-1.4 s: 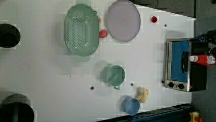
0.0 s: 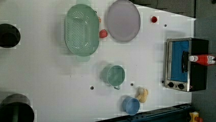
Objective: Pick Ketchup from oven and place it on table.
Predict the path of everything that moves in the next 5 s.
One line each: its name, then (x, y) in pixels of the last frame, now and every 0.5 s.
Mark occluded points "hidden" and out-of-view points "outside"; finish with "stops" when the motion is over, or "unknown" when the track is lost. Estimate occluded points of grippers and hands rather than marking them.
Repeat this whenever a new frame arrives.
red ketchup bottle: (204, 60) (204, 60) (204, 60) (203, 60) (203, 61) (205, 61) (212, 63) (213, 59) (213, 53) (193, 55) (173, 56)

